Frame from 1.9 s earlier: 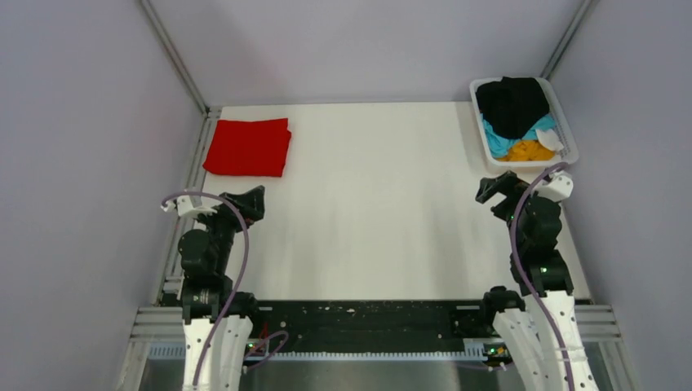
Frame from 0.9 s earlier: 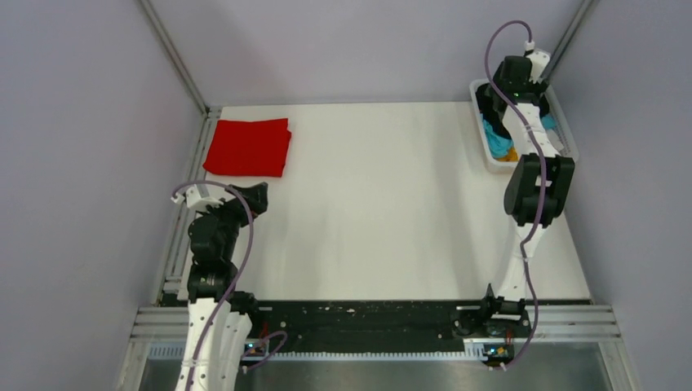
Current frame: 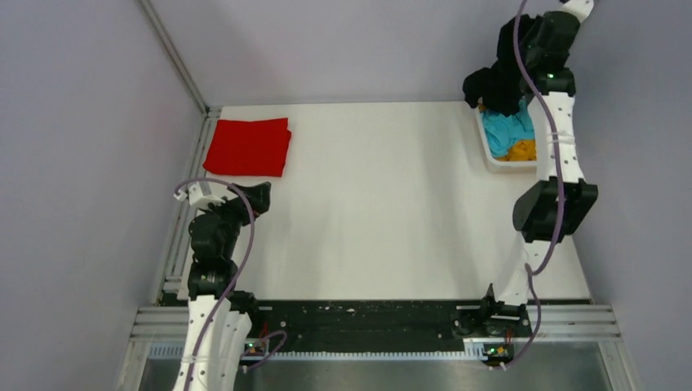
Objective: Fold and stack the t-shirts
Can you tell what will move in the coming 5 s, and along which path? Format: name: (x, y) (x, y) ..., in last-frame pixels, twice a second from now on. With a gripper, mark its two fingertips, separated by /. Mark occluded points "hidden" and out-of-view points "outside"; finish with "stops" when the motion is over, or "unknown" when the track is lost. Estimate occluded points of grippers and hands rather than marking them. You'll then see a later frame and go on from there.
black t-shirt: (508, 71) (439, 128) (370, 184) (365, 204) (365, 204) (365, 204) (371, 205) (371, 205) (371, 206) (360, 202) (355, 213)
robot's left gripper: (247, 195)/(267, 183) (259, 196)/(277, 185) (263, 207)/(280, 194) (267, 223)/(283, 204) (277, 216)/(291, 199) (296, 204)/(296, 204) (288, 204)/(288, 204) (287, 207)/(287, 207) (281, 207)/(281, 207) (250, 166)/(250, 166) (188, 171)/(188, 171)
robot's right gripper: (526, 38)/(527, 38) (425, 13)/(426, 13) (383, 128)/(384, 128) (433, 186)/(464, 195) (431, 194)/(462, 199) (404, 205)/(433, 201) (380, 203)/(399, 199) (396, 205)/(411, 203) (424, 199)/(425, 199) (450, 166)/(451, 166) (502, 156)/(502, 156)

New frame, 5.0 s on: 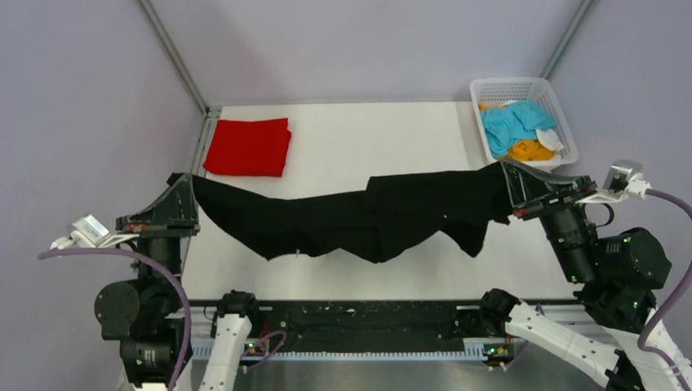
black t-shirt: (355, 214) (325, 205) (329, 201) (362, 207) (371, 208) (371, 208) (371, 208) (376, 204) (383, 194) (383, 190) (384, 187)
robot's left gripper: (185, 171)/(185, 171) (127, 135)/(127, 135) (156, 87)/(156, 87) (269, 114)/(290, 99) (295, 160)/(322, 149) (315, 250)/(343, 244) (305, 281)/(331, 275) (336, 255)/(336, 255) (358, 189)/(358, 189) (350, 182)/(376, 177) (348, 218)/(372, 213)
robot's right gripper: (503, 157)/(504, 157) (504, 152)/(505, 152) (505, 146)/(506, 146) (472, 157)/(483, 161) (447, 172)/(478, 182) (405, 225)/(430, 224) (415, 226)/(443, 228) (423, 224)/(451, 230) (429, 224)/(458, 231) (433, 224)/(463, 232) (437, 218)/(466, 227)

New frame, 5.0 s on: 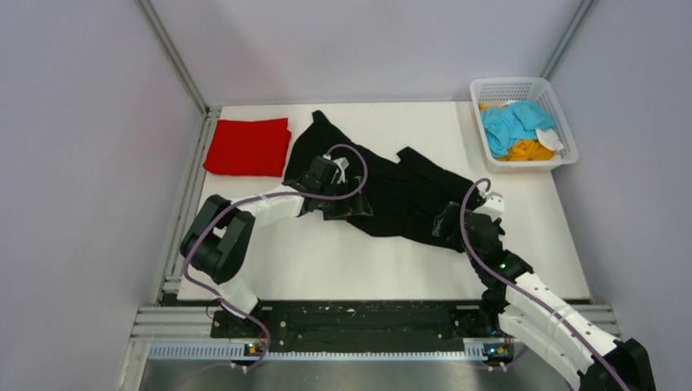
black t-shirt: (384, 187) (384, 187) (384, 187) (384, 187) (380, 191) (375, 196) (355, 204) (353, 206) (348, 199) (347, 192) (355, 184)
robot's left gripper: (348, 218)/(372, 213) (360, 208)/(382, 204) (348, 197)/(373, 194) (349, 200)/(369, 197) (367, 201)/(367, 201) (328, 213)/(328, 213) (267, 239)/(267, 239) (271, 239)/(271, 239) (267, 233)/(267, 233) (256, 225)/(256, 225) (278, 180)/(278, 180)
robot's right gripper: (437, 218)/(466, 227) (436, 219)/(466, 228) (436, 221)/(466, 230) (436, 221)/(466, 230) (437, 221)/(466, 230) (439, 225)/(468, 234) (442, 232)/(472, 243) (441, 252)/(465, 263) (444, 237)/(445, 237) (468, 224)/(469, 225) (447, 182)/(447, 183)

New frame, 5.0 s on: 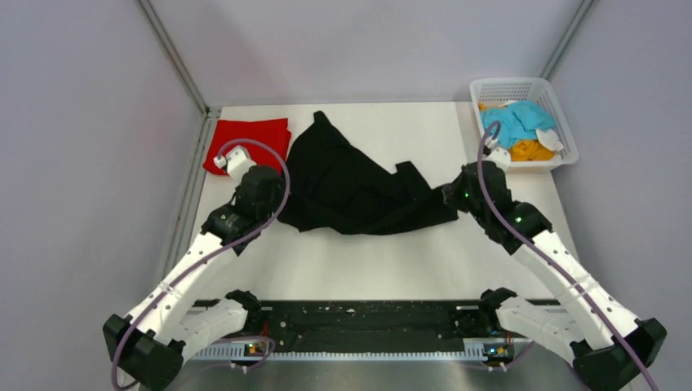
black t-shirt: (355, 187) (362, 144) (344, 200) (338, 198) (357, 167) (358, 164) (363, 213) (367, 218) (373, 223) stops
robot's left gripper: (278, 185)/(278, 185) (234, 114)/(234, 114) (144, 122)/(144, 122) (238, 77)/(238, 77) (238, 92)/(238, 92) (193, 106)/(193, 106) (182, 91)/(182, 91) (294, 103)/(294, 103) (282, 119)/(307, 110) (313, 129)/(335, 118) (329, 148)/(348, 138)
robot's right gripper: (446, 188)/(447, 188) (504, 115)/(505, 116) (591, 138)/(591, 138) (494, 128)/(495, 128) (512, 137)/(513, 138) (576, 139)/(577, 140) (609, 150)/(610, 150) (502, 143)/(503, 143) (457, 130)/(480, 142) (424, 163)/(452, 172) (416, 181)/(443, 187)

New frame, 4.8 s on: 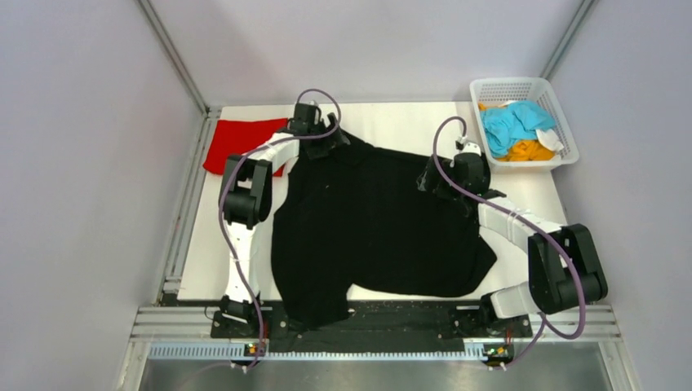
robot's left gripper: (327, 152)/(348, 142) (332, 148)/(348, 137) (346, 129)/(359, 118) (329, 140)/(349, 127) (310, 199)/(331, 184) (308, 204)/(328, 189) (306, 206)/(327, 191) (305, 208)/(326, 192) (303, 212)/(324, 197) (301, 221)/(323, 206) (298, 234)/(321, 219)
robot's right gripper: (418, 180)/(445, 186) (416, 184)/(442, 190) (416, 186)/(442, 192) (378, 177)/(400, 158) (362, 164)/(363, 138) (358, 152)/(357, 142) (355, 127)/(355, 126) (372, 117)/(391, 113) (363, 136)/(384, 125) (341, 119)/(361, 101) (354, 109)/(377, 95)

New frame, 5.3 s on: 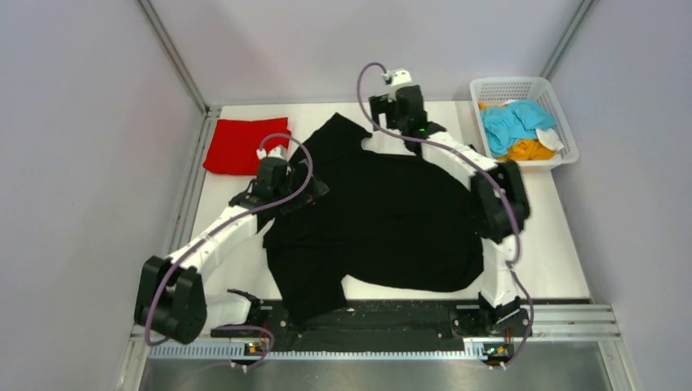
black t-shirt: (370, 218) (370, 219) (363, 215) (351, 210) (351, 210) (352, 210) (354, 211) (358, 214) stops
robot's left gripper: (303, 202)/(327, 189) (328, 181)/(351, 171) (308, 174)/(325, 158) (294, 167)/(310, 150) (300, 173)/(319, 158) (322, 179)/(343, 166) (322, 183)/(343, 170) stops
robot's right gripper: (375, 116)/(403, 108) (413, 171)/(440, 176) (399, 161)/(424, 165) (397, 151)/(424, 154) (449, 203)/(477, 213) (458, 214)/(474, 222) (478, 224)/(479, 225) (478, 222)/(506, 244) (443, 150)/(471, 158) (451, 148)/(467, 152) (461, 154)/(461, 154)

